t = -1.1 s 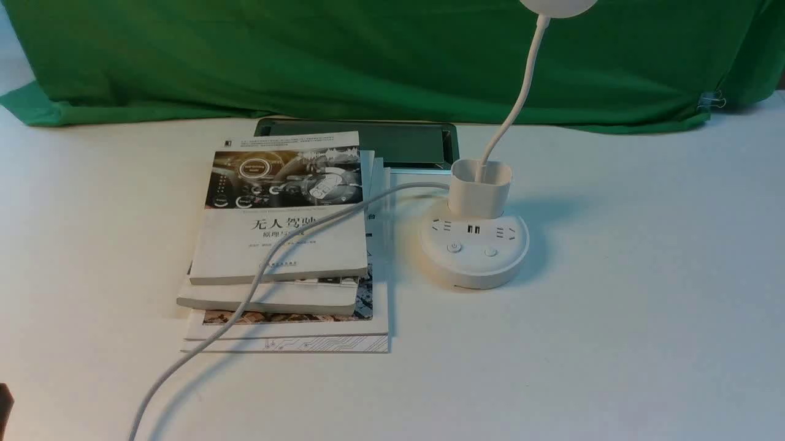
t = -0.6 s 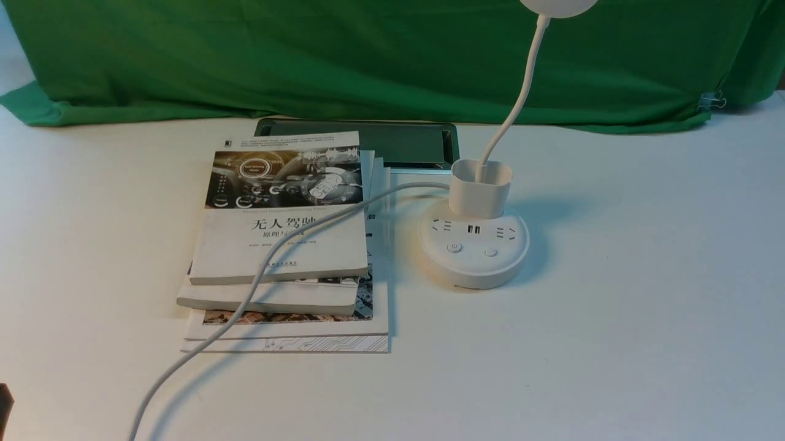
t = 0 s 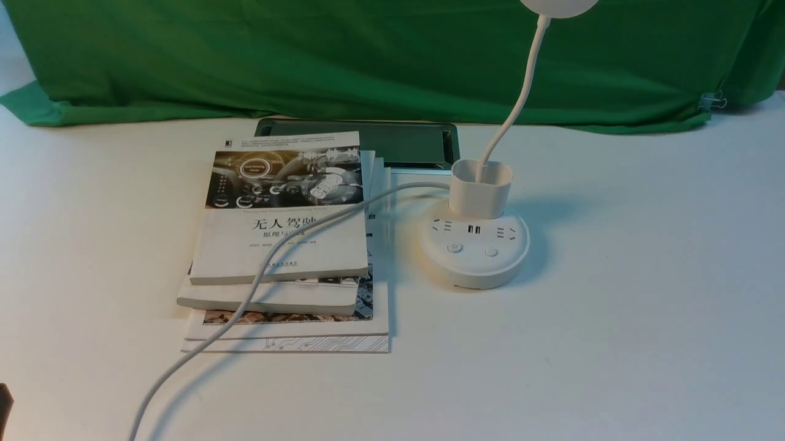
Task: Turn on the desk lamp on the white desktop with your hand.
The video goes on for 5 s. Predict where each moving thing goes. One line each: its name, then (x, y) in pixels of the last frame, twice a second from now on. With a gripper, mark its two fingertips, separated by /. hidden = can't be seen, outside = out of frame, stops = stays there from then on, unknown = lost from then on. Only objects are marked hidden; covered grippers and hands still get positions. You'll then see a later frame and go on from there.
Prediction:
robot's right gripper: outside outside outside outside (672, 211)/(675, 209) (544, 237)/(546, 236) (498, 234)/(500, 232) (493, 244)/(495, 243) (491, 239)/(493, 238) (488, 240)/(490, 239) (495, 240)/(498, 238)

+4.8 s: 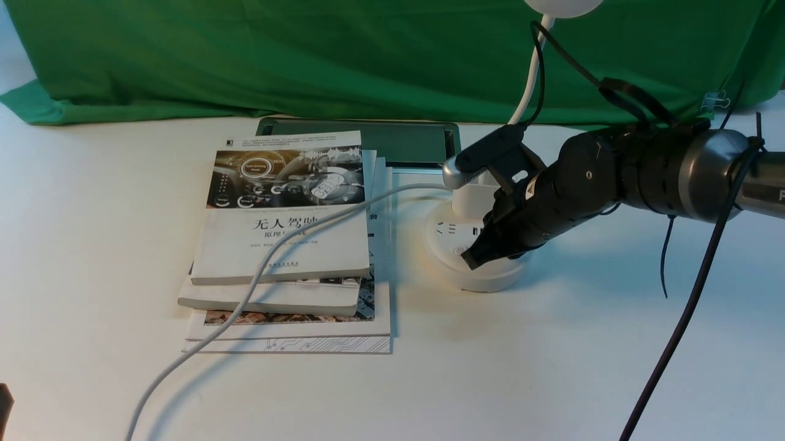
robot's right gripper: (490, 239)/(493, 237) (497, 242)/(499, 240) (502, 244)/(505, 242) (500, 250)/(502, 248) (535, 179)/(539, 177) (738, 140)/(745, 136) outside outside outside outside outside

